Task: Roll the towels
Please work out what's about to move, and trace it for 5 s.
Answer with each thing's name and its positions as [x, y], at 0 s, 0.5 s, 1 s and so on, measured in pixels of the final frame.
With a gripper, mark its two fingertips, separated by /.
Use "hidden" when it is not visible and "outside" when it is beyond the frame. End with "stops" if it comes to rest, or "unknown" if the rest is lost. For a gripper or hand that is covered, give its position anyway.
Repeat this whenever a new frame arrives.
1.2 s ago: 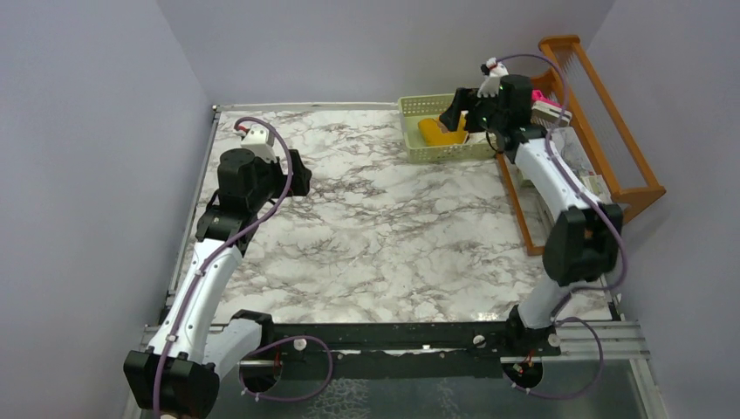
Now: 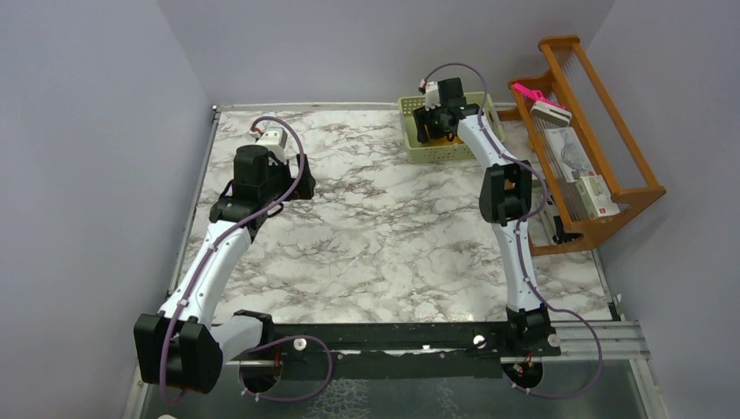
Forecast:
yellow rolled towel: [442, 132] [442, 132] [442, 132] [435, 132] [439, 130] [439, 129] [433, 130] [427, 130] [425, 129] [423, 127] [419, 126]
robot's right gripper: [419, 140]/[435, 134] [430, 138]/[446, 130] [435, 138]/[447, 131] [421, 135]/[428, 133] [431, 130]/[438, 133] [415, 123]/[437, 115] [412, 125]/[429, 115] [415, 137]/[429, 128] [422, 132]/[427, 131] [418, 123]/[421, 123] [422, 115]/[425, 116]

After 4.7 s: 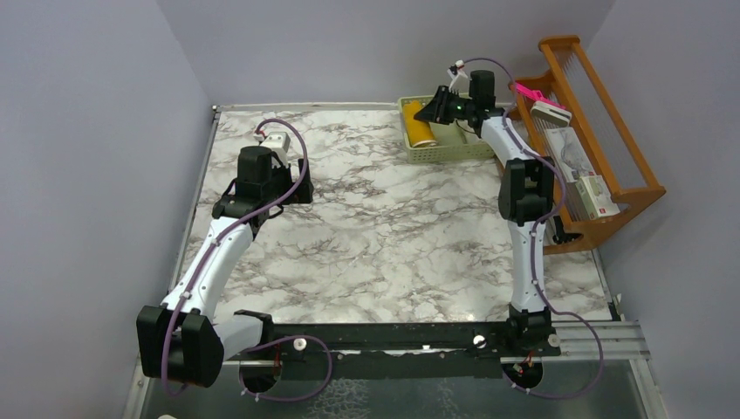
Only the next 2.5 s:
robot's left gripper: [278, 186]/[311, 187] [278, 187]/[311, 188] [278, 189]/[311, 190] [279, 187]/[312, 188] [276, 168]/[311, 170] [273, 170]/[308, 172]
robot's right gripper: [415, 117]/[418, 118] [422, 121]/[426, 123] [425, 128]/[436, 131] [426, 113]/[444, 115] [444, 110]/[467, 113] [459, 176]/[483, 177]

